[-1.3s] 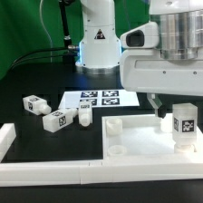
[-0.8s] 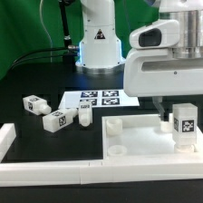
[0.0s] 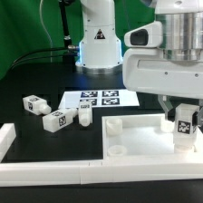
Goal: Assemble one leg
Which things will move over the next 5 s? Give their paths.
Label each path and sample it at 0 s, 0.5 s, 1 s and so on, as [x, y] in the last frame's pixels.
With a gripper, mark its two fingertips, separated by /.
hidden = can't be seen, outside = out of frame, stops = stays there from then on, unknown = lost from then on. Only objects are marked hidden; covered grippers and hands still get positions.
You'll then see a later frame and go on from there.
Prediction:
gripper: [176, 121]/[194, 123] [178, 119]/[185, 125] [175, 117]/[199, 126] [170, 118]/outside [172, 121]/[201, 123] [179, 121]/[194, 125] [182, 121]/[186, 127] [174, 119]/[197, 130] [167, 121]/outside [172, 125]/[197, 127] [177, 122]/[190, 127]

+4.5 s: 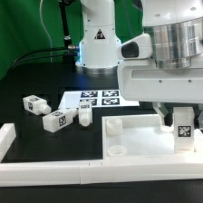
gripper: [172, 125]/[197, 127] [177, 122]/[190, 127] [189, 122]/[189, 130] [174, 122]/[200, 133] [167, 124]/outside [176, 126]/[193, 131] [183, 124]/[187, 132] [185, 124]/[186, 133] [177, 122]/outside [167, 127]/outside [178, 127]/[197, 131]

